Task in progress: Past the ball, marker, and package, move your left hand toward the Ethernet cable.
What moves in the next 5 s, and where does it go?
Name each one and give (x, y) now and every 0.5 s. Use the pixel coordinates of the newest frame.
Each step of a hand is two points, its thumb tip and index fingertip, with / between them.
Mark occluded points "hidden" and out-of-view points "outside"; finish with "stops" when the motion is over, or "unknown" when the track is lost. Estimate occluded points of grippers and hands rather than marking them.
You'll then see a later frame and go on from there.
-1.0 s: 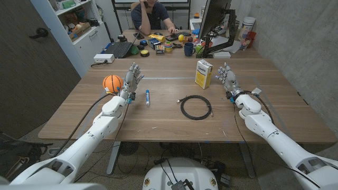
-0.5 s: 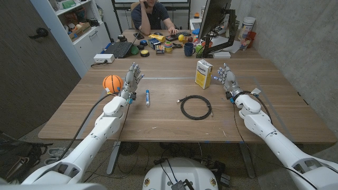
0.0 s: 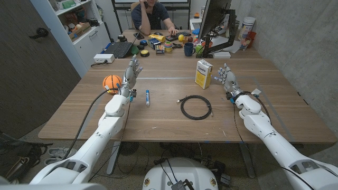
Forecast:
left robot hand: (143, 68)/(135, 55) (151, 59)/(145, 44) (160, 51)/(154, 33) (168, 42)/(164, 22) (181, 52)/(180, 27) (190, 64)/(193, 39) (194, 77)/(199, 53) (196, 84)/(200, 64) (196, 91)/(202, 73) (197, 96)/(203, 84) (196, 100)/(202, 93)

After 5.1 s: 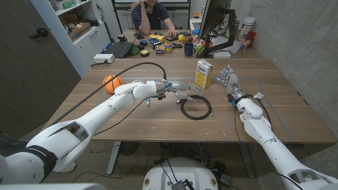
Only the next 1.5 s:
left robot hand: (195, 100)/(201, 95) (195, 103)/(202, 98) (194, 105)/(202, 100) (194, 107)/(202, 102)

